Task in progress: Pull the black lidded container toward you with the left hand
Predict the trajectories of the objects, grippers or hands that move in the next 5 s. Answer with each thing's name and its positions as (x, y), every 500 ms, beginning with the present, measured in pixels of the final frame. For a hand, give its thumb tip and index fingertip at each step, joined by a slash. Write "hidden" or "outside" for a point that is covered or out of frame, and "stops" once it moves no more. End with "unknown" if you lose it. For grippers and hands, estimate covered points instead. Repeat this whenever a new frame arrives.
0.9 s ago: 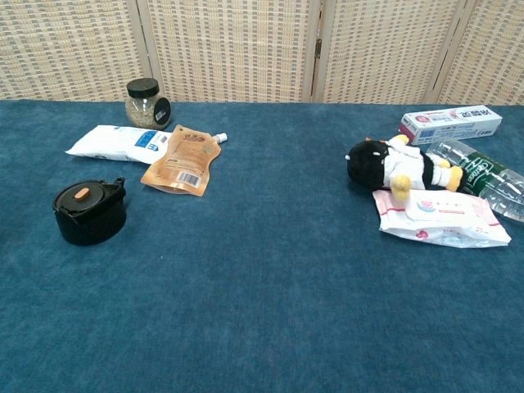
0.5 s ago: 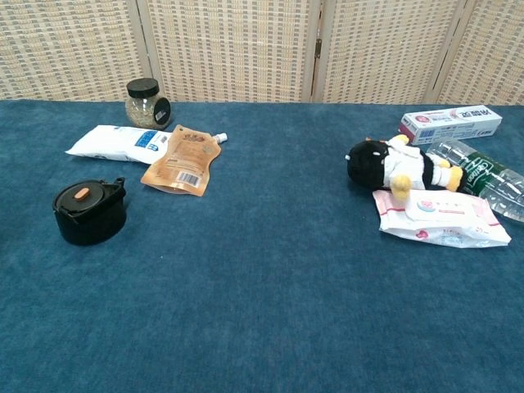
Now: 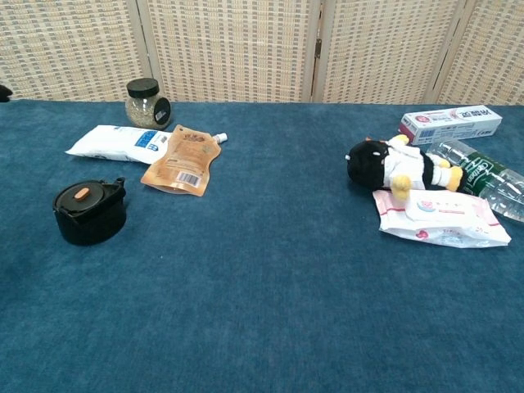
black lidded kettle: (90, 211) (90, 211) (90, 211) (87, 213) (74, 216) (49, 221) (38, 224) (32, 225) stops
left robot hand: (0, 135)/(12, 93) (74, 158)/(106, 124) (117, 180)/(147, 157) (120, 200)/(140, 185) (98, 219)/(114, 211) (51, 240)/(73, 230) (17, 258)/(45, 236) (2, 266)/(23, 222) outside outside outside

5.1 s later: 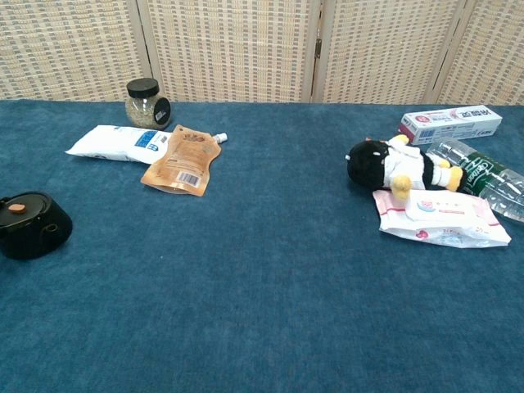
black lidded kettle: (31, 225) (30, 227) (27, 229) (18, 236) (17, 243) (23, 253) (12, 251) (11, 235) (9, 231) (7, 229) (4, 223)
left robot hand: outside outside outside (5, 288)/(0, 221) (18, 257)/(0, 222) (30, 223)/(5, 218) (23, 176)/(0, 210) (24, 170)/(0, 196) (16, 171)/(0, 194) (10, 171)/(0, 193) (7, 177)/(0, 190)

